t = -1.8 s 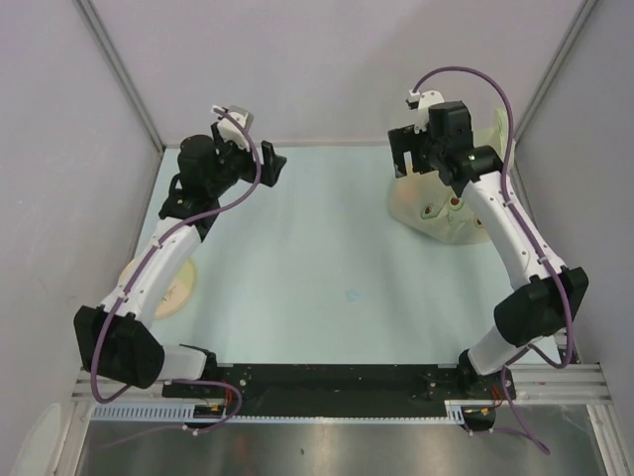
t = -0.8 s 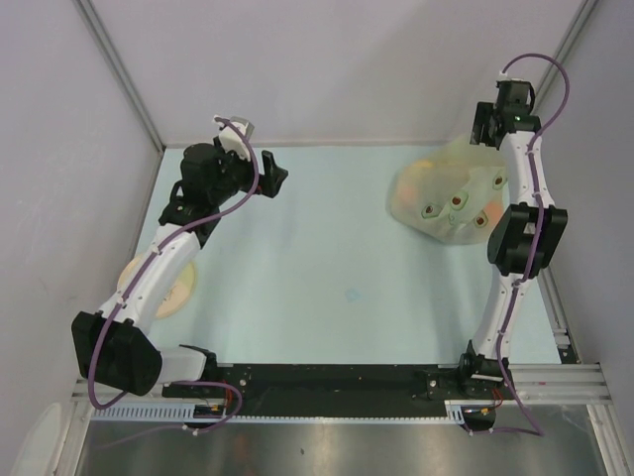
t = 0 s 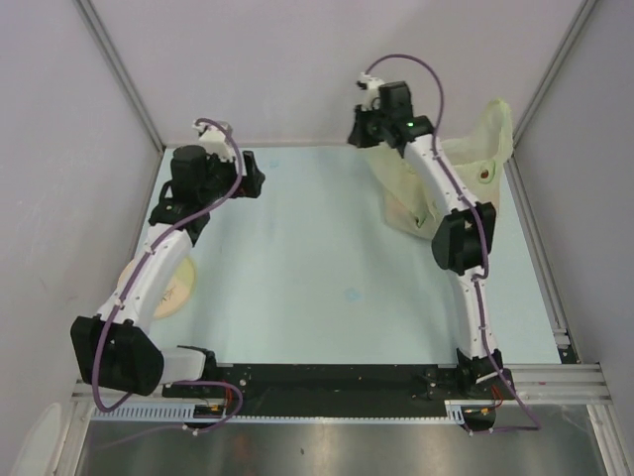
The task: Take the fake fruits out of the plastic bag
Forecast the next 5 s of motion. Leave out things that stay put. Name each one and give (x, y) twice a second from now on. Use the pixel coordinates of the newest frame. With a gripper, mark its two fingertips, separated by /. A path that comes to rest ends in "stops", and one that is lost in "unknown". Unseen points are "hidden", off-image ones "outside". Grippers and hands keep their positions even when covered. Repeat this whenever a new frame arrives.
pale green plastic bag: (440, 182) (400, 189) (387, 188) (386, 184) stops
round beige plate: (158, 285) (158, 285) (158, 285) (158, 284) (172, 279) (229, 270) (308, 289) (342, 306) stops
robot's left gripper: (229, 173)/(261, 176) (197, 227)/(229, 225) (198, 272)/(221, 275) (187, 268)/(209, 270) (198, 274)/(212, 279) (257, 274)/(262, 280) (344, 322)/(344, 327) (345, 305)/(349, 333) (353, 173)/(386, 189) (367, 194)/(397, 206) (382, 198)/(411, 219)
robot's right gripper: (351, 140)/(351, 140) (285, 149)/(308, 139) (322, 129)/(347, 117) (333, 110)/(360, 101) (406, 55)/(442, 59) (453, 69)/(488, 78) (451, 76)/(485, 85) (443, 83)/(476, 92) (336, 152)/(367, 156) (345, 157)/(374, 173) (357, 168)/(379, 193)

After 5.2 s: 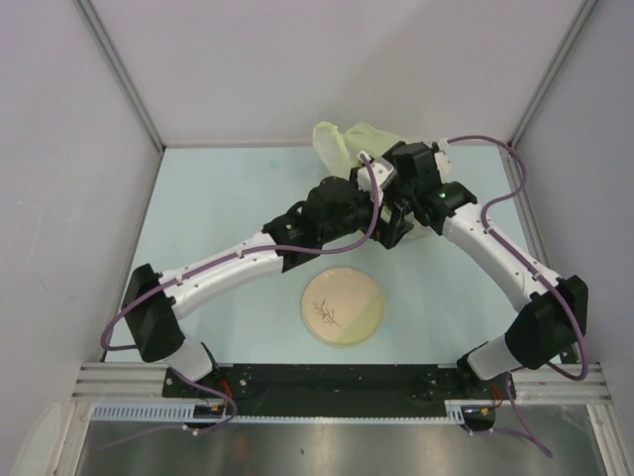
robot's left gripper: (384, 199)/(411, 223) (393, 194)/(421, 220) (396, 187)/(423, 215) (391, 188)/(416, 221) (371, 194)/(397, 226) (377, 179)/(405, 210) (375, 174)/(404, 207) (301, 153)/(335, 173) (303, 122)/(332, 123) (335, 151)/(354, 150) (337, 158)/(337, 158)
robot's right gripper: (364, 171)/(384, 199) (379, 179)/(396, 209) (379, 178)/(396, 209) (375, 175)/(391, 208) (355, 183)/(371, 215) (362, 165)/(378, 194) (362, 149)/(389, 169) (400, 163)/(433, 163) (419, 203)/(454, 202) (415, 196)/(449, 193) (397, 180)/(427, 175)

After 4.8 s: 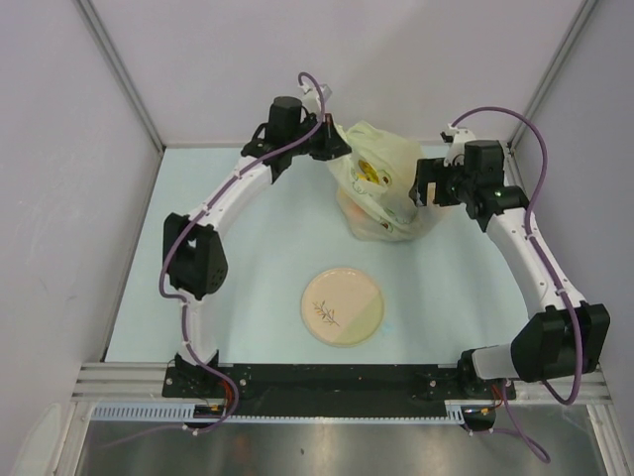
pale green plastic bag: (386, 182) (372, 196) (365, 202) (364, 202) (359, 195) (336, 166) (303, 133) (303, 162) (303, 190) (303, 218) (302, 238)
orange fruit: (434, 200) hidden hidden hidden hidden hidden hidden hidden hidden hidden (312, 235)
yellow bell pepper: (369, 173) (344, 187) (340, 190) (340, 193) hidden hidden hidden hidden hidden hidden (280, 208)
robot's left gripper: (350, 149)/(350, 149) (310, 182)/(310, 182) (308, 210)/(308, 210) (312, 220)/(312, 220) (309, 215)/(309, 215) (275, 93)/(275, 93) (263, 152)/(263, 152) (277, 234)/(277, 234) (278, 220)/(278, 220) (268, 220)/(268, 220) (262, 228)/(263, 228)
robot's right gripper: (411, 194)/(443, 190) (354, 169)/(380, 154) (340, 133)/(368, 115) (329, 172)/(349, 150) (349, 143)/(349, 143) (351, 51)/(351, 51) (377, 113)/(377, 113) (355, 189)/(378, 169) (322, 206)/(330, 197) (297, 274)/(301, 265) (294, 228)/(301, 218)

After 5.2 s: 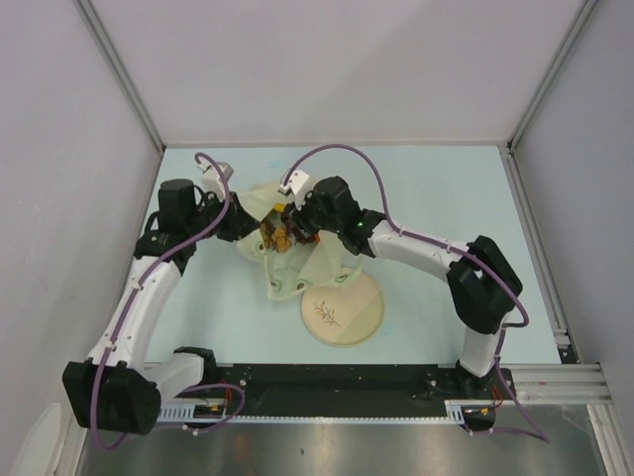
pale green plastic bag: (300, 239) (300, 229) (299, 218) (299, 214) (299, 211) (299, 211) (299, 211) (302, 209) (313, 204) stops
yellow banana bunch: hidden hidden hidden hidden (313, 194) hidden hidden hidden (307, 188) (302, 185) (303, 200)
orange fruit: (312, 235) (313, 231) (313, 227) (317, 226) (321, 224) (322, 223) (322, 221) (324, 218) hidden (334, 206) hidden
dark red grapes: (296, 225) (298, 225) (299, 225) (300, 223) (300, 222) (300, 222) (300, 220) (301, 218) (309, 209) (310, 213) (315, 209)
yellow bell pepper: (280, 208) (279, 204) (278, 199) (281, 197) (282, 195) (281, 196) (281, 196) (282, 196) (286, 198) (282, 207) (282, 205)
robot's left gripper: (257, 223)/(259, 223) (265, 207)/(265, 207) (267, 197)/(267, 197) (267, 197)/(267, 197) (267, 198)/(267, 198) (268, 201)/(268, 201) (268, 201)/(268, 201) (268, 201)/(268, 201) (269, 200)/(269, 200) (269, 199)/(269, 199) (268, 189)/(268, 189)
robot's right gripper: (291, 221)/(298, 211) (277, 199)/(298, 190) (286, 200)/(305, 195) (295, 200)/(313, 197) (306, 195)/(306, 195) (289, 191)/(308, 189) (300, 188)/(318, 190) (302, 190)/(316, 192) (304, 193)/(304, 193) (301, 199)/(301, 199) (323, 226)/(323, 226)

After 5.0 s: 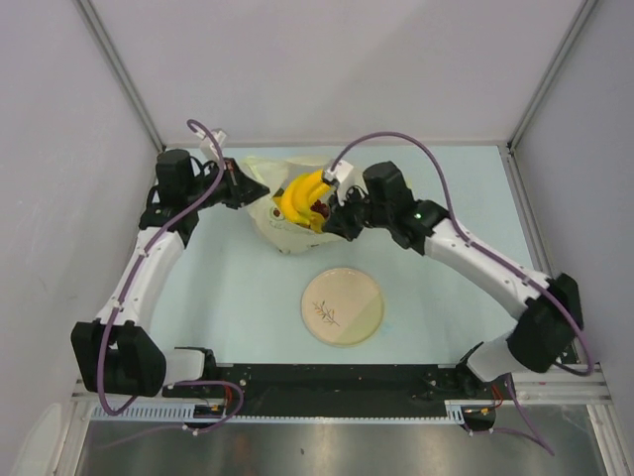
pale green plastic bag: (313, 203) (320, 203) (319, 203) (319, 204) (316, 204) (313, 208) (313, 215) (314, 217) (315, 218) (314, 214) (313, 211)
yellow banana bunch: (303, 200) (310, 280) (318, 307) (323, 309) stops
yellow bell pepper: (282, 205) (283, 206) (280, 206) (281, 207) (281, 209) (280, 211) (278, 212) (279, 214) (281, 216) stops
robot's left gripper: (268, 189)/(268, 189) (268, 189)/(268, 189) (264, 190)/(264, 190) (264, 195)/(264, 195) (265, 202)/(265, 202) (265, 213)/(265, 213) (268, 228)/(268, 228) (269, 233)/(269, 233) (270, 216)/(270, 216) (271, 210)/(271, 210) (271, 204)/(271, 204)
robot's right gripper: (323, 226)/(323, 226) (348, 292)/(348, 292) (356, 322)/(356, 322) (356, 338)/(351, 312) (345, 272)/(351, 251) (319, 216)/(319, 216) (342, 254)/(342, 254) (314, 211)/(320, 204) (320, 203)/(324, 181) (341, 221)/(336, 194) (340, 220)/(335, 195)

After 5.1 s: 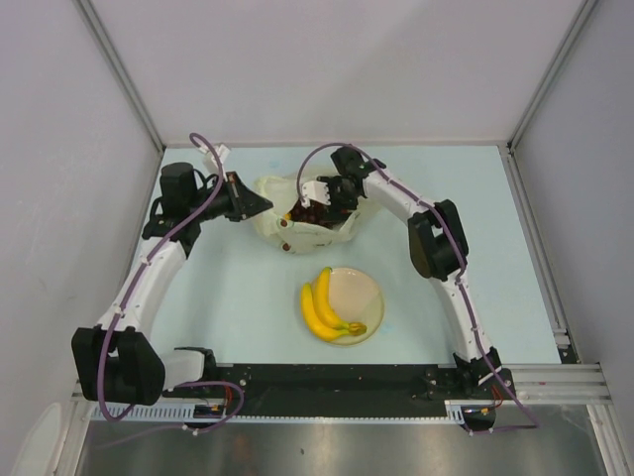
pale green plastic bag: (313, 210) (315, 217) (318, 231) (320, 236) (322, 236) (321, 235) (321, 235) (315, 232) (306, 226) (316, 231) (319, 234)
orange fruit: hidden hidden (338, 230) (340, 228) (335, 230) (338, 230) hidden hidden (296, 191) (308, 208) (312, 215)
dark red grapes: (312, 212) (311, 215) (309, 223) (309, 225) (307, 225) (308, 225) (308, 226) (305, 226) (300, 224) (304, 230) (305, 232)
yellow bell pepper: (286, 218) (286, 223) (285, 230) (283, 231) (284, 228) (284, 228) (284, 228) (283, 224) (282, 218) (284, 219) (284, 223)
robot's left gripper: (271, 203)/(271, 203) (271, 204)/(271, 204) (275, 212)/(275, 212) (273, 218)/(273, 218) stops
robot's right gripper: (341, 220)/(337, 196) (331, 209)/(337, 188) (319, 233)/(330, 218) (332, 235)/(345, 212) (315, 243)/(324, 220) (333, 234)/(343, 210) (327, 242)/(332, 215) (338, 234)/(340, 220) (292, 195)/(300, 181) (307, 215)/(314, 211) (306, 199)/(312, 192)

